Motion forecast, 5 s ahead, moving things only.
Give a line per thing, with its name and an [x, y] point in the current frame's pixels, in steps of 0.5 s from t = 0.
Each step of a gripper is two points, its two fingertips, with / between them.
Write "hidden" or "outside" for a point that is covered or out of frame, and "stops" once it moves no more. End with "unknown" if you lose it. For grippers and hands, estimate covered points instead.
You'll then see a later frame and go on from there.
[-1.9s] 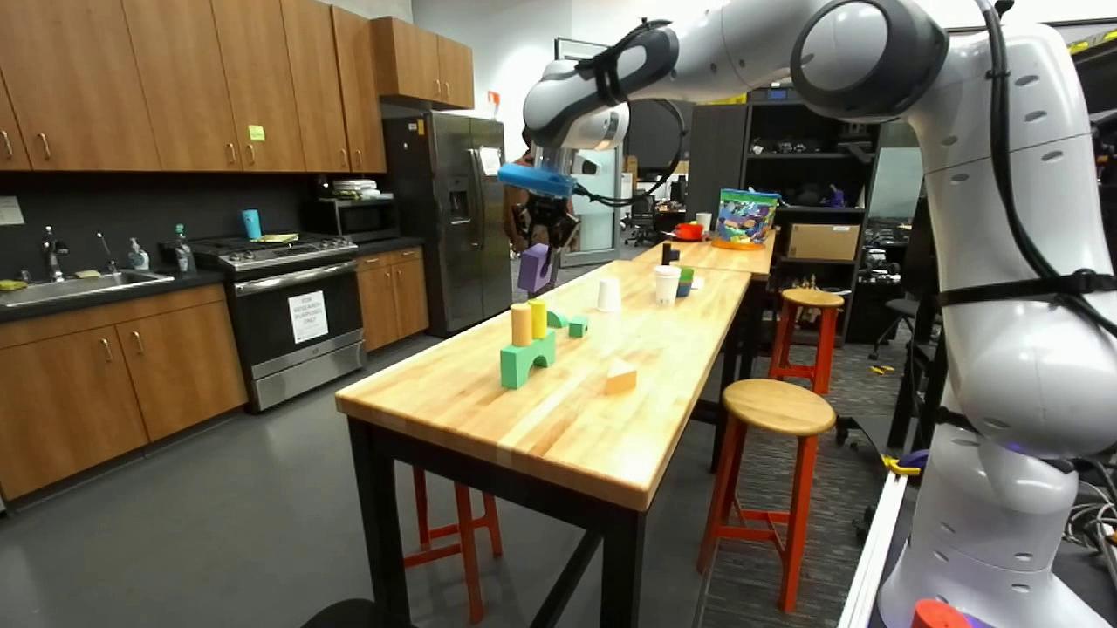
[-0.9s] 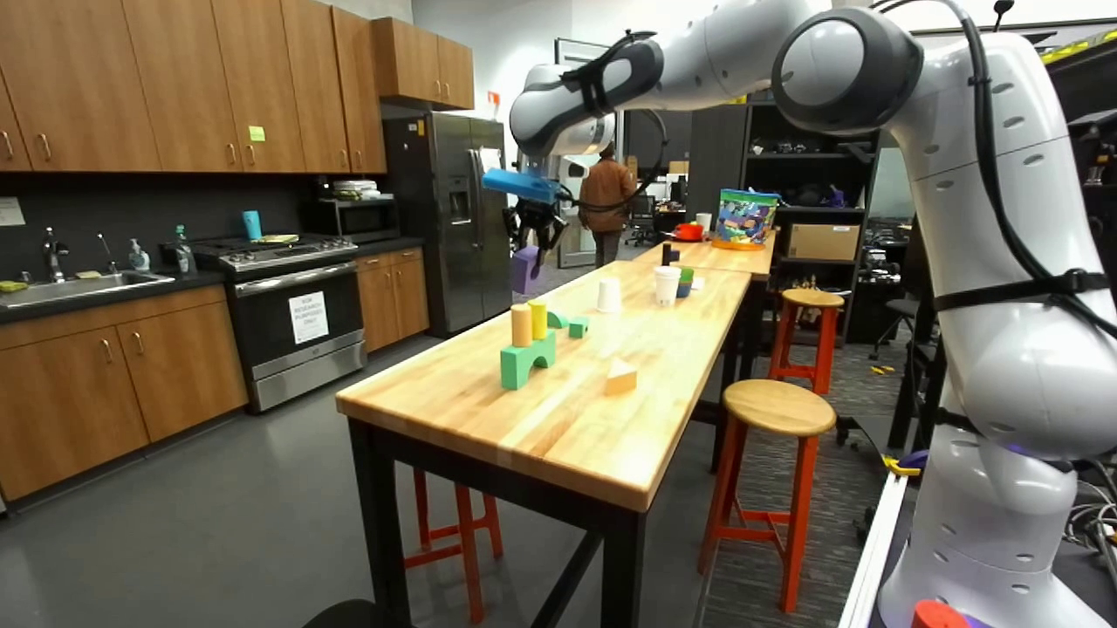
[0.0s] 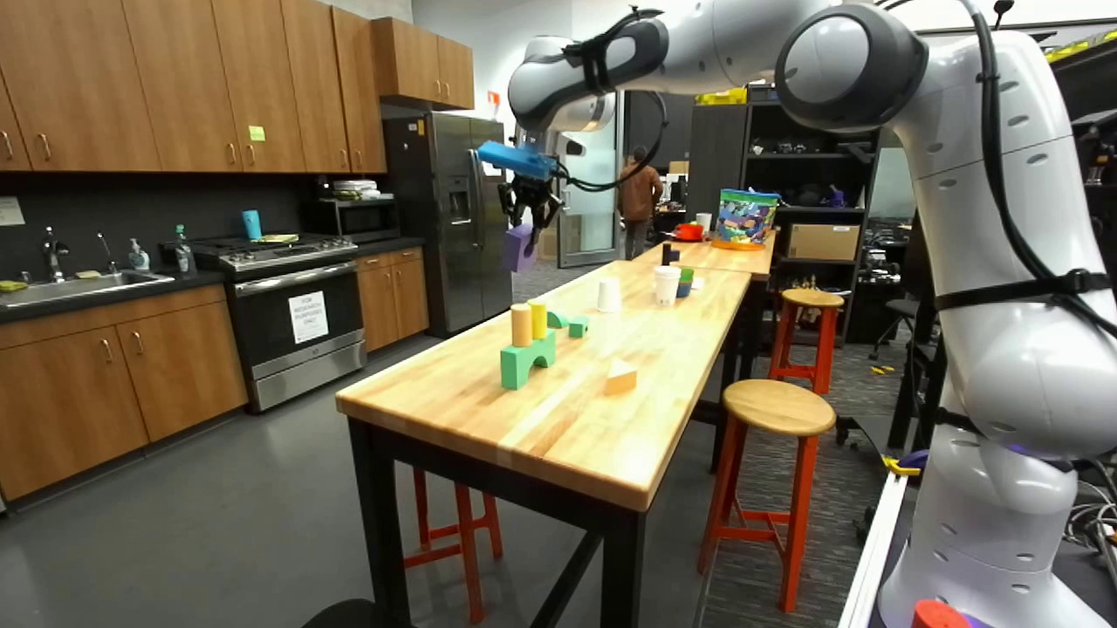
purple block with hole: [518, 248] [518, 248] [518, 248] [518, 248] [518, 248] [521, 249] [526, 252] [530, 257] [525, 265] [524, 272] [525, 277]
gripper: [533, 244]/[517, 238] [533, 244]/[517, 238] [533, 244]/[517, 238] [533, 244]/[517, 238] [533, 244]/[517, 238] [534, 245]/[518, 240] [539, 249]/[523, 244] [543, 252]/[528, 248] [536, 258]/[520, 254] [537, 267]/[521, 264] [540, 271]/[524, 268]

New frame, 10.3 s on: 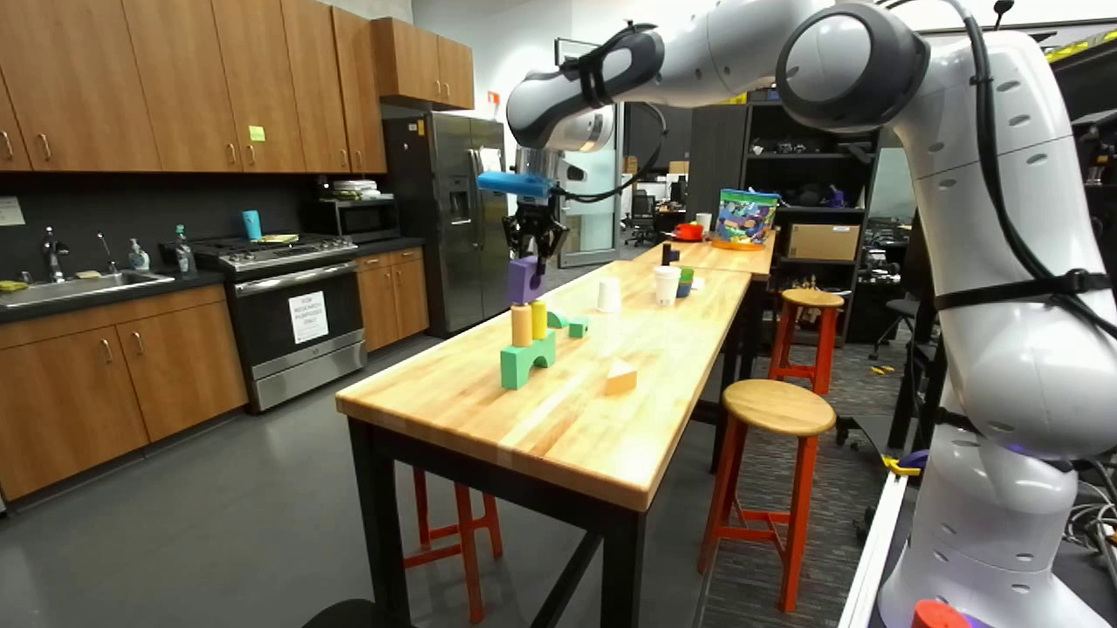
gripper: [539, 276]/[523, 271] [540, 276]/[524, 272] [539, 278]/[522, 274] [538, 280]/[522, 276] [539, 280]/[522, 276] [547, 278]/[515, 271] [548, 278]/[514, 270] [548, 278]/[514, 270] [550, 278]/[513, 270] [552, 256]/[513, 247] [568, 220]/[527, 211]

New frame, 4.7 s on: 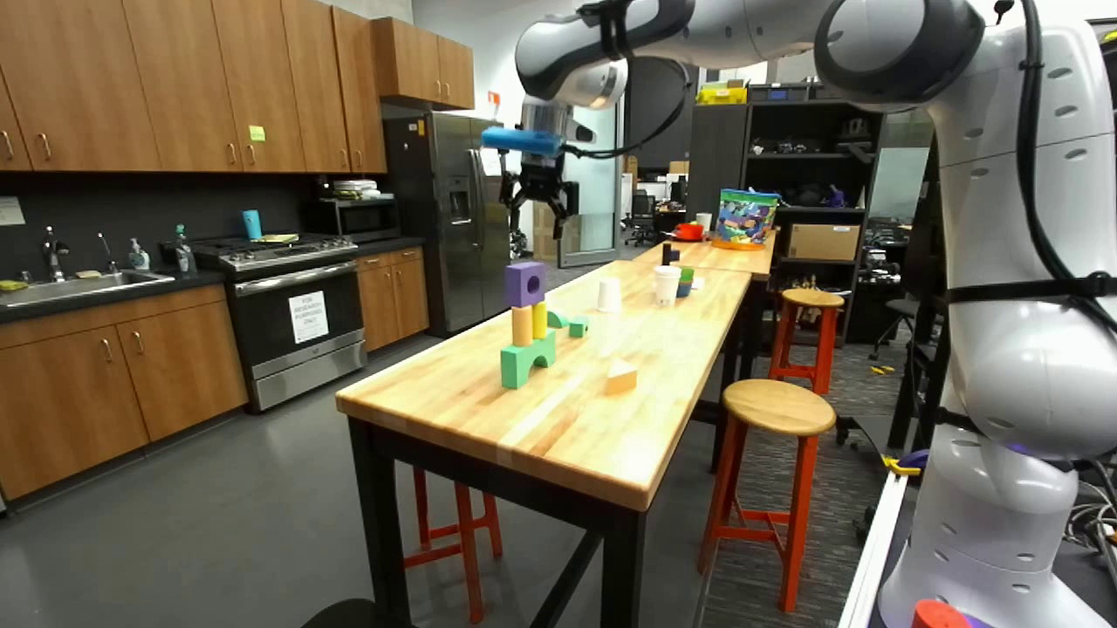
gripper: [555, 240]/[515, 231] [577, 216]/[534, 208] [598, 213]/[552, 206] [624, 213]/[583, 206] [639, 212]/[604, 206] [638, 213]/[603, 208] [639, 213]/[619, 211] [644, 214]/[638, 214] [645, 214]/[637, 216] [643, 217]/[634, 220] [625, 231]/[613, 234]

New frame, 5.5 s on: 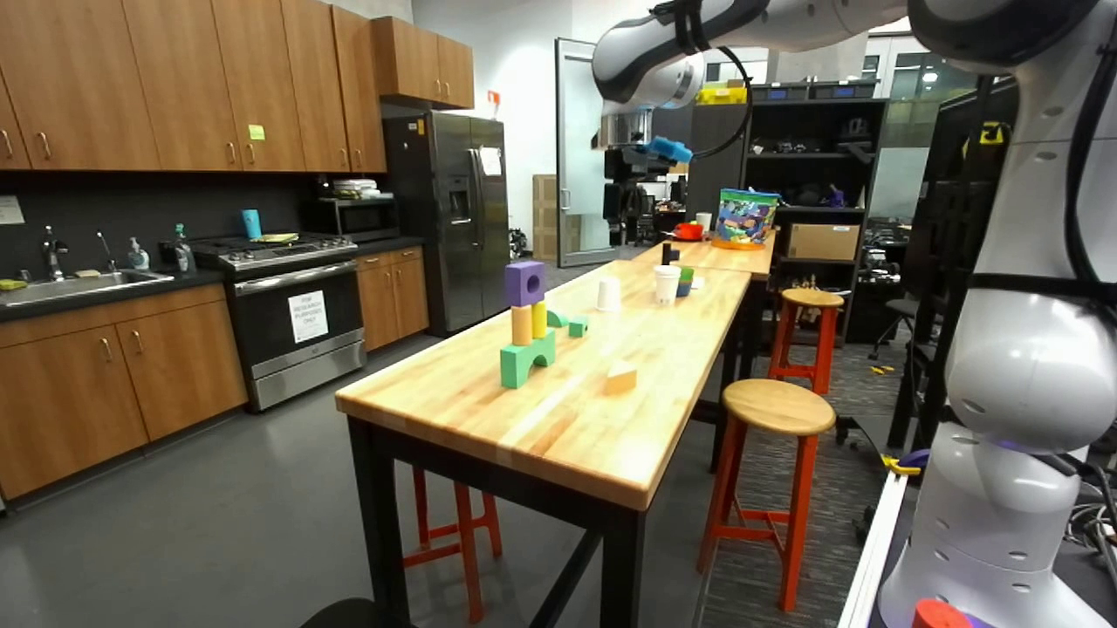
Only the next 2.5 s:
gripper: [631, 244]/[616, 248] [648, 251]/[635, 255] [671, 255]/[661, 259] [681, 266]/[671, 271] [683, 281]/[668, 287] [689, 285]/[684, 292]

